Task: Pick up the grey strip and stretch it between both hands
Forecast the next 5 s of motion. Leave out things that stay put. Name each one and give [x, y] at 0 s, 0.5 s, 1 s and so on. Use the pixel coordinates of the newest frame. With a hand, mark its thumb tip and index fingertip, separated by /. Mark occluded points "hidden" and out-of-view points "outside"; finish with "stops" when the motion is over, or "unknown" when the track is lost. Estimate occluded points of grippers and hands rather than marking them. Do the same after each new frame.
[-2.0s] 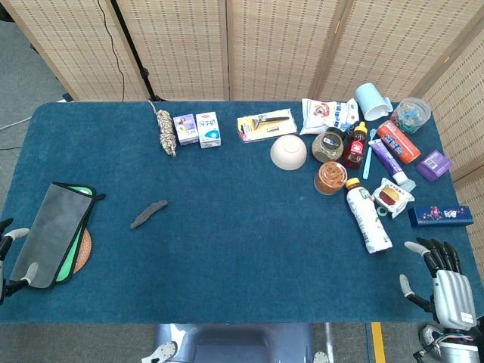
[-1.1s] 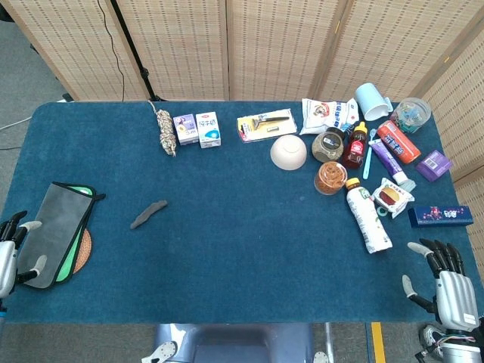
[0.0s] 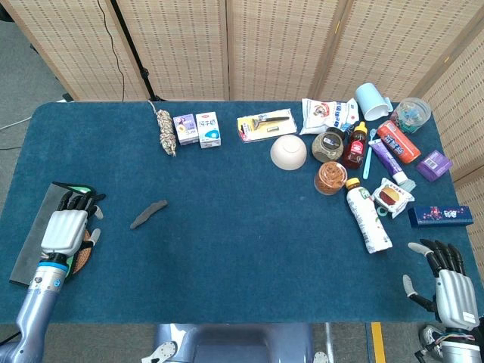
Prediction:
grey putty strip: [148, 213] [148, 213] [148, 213] [148, 213] [148, 212] [149, 212] [151, 211] [153, 211] [154, 214] [153, 212] [163, 205]
left robot hand: [98, 230]/[101, 217] [117, 225]/[120, 214] [131, 228]/[134, 219] [134, 229]/[136, 220] [135, 229]/[137, 221] [136, 229]/[137, 221] [139, 225]/[141, 220] [139, 222]/[141, 218] [134, 216]/[138, 213] [132, 207]/[136, 206] [141, 195]/[147, 197]
right robot hand: [405, 276]/[409, 244] [405, 277]/[409, 245] [411, 279]/[415, 247] [415, 281]/[420, 250] [417, 282]/[422, 251] [418, 283]/[423, 252] [419, 284]/[424, 254] [419, 284]/[424, 254] [418, 284]/[423, 253] [406, 275]/[407, 247] [384, 257]/[382, 230]

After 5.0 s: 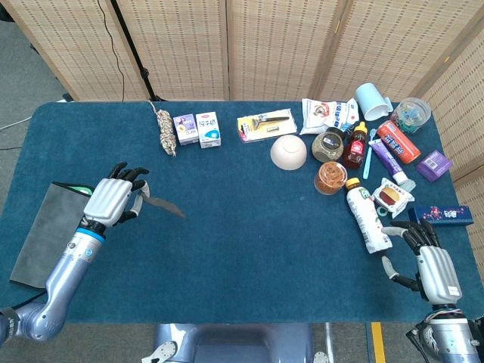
grey putty strip: [163, 205] [177, 200] [196, 198] [210, 200] [225, 204] [235, 208] [242, 209] [247, 209] [251, 211] [254, 212] [255, 212]
left robot hand: [141, 195]/[147, 197] [155, 187]/[161, 189] [175, 182]/[181, 185] [192, 183]/[198, 187] [209, 186]/[214, 189] [221, 188]/[226, 192] [227, 189]/[233, 193] [234, 189]/[239, 193] [239, 191]/[244, 195] [243, 192]/[247, 196] [244, 193]/[249, 197]
right robot hand: [384, 257]/[382, 230] [345, 244]/[338, 221] [312, 242]/[304, 225] [292, 243]/[284, 225] [274, 245]/[269, 225] [262, 244]/[259, 223] [259, 239]/[257, 221] [258, 236]/[257, 219] [257, 235]/[256, 217] stops

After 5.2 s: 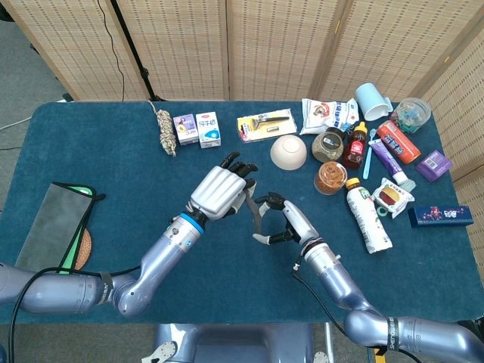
grey putty strip: [256, 213] [256, 212] [256, 212] [256, 211] [255, 211] [253, 210] [250, 206] [247, 199] [243, 193] [239, 191] [228, 187]
left robot hand: [245, 194]/[250, 197] [245, 194]/[250, 197] [245, 194]/[249, 197] [244, 194]/[248, 198] [241, 194]/[246, 198] [237, 192]/[242, 195] [229, 183]/[233, 186] [218, 171]/[222, 174] [208, 163]/[213, 166] [193, 154]/[197, 158] [176, 150]/[181, 154]
right robot hand: [253, 235]/[259, 217] [255, 231]/[257, 219] [256, 228]/[256, 220] [257, 228]/[256, 221] [258, 228]/[257, 221] [259, 228]/[258, 222] [263, 227]/[262, 221] [269, 225]/[267, 220] [274, 224]/[271, 220] [280, 223]/[277, 219] [285, 222]/[283, 218]

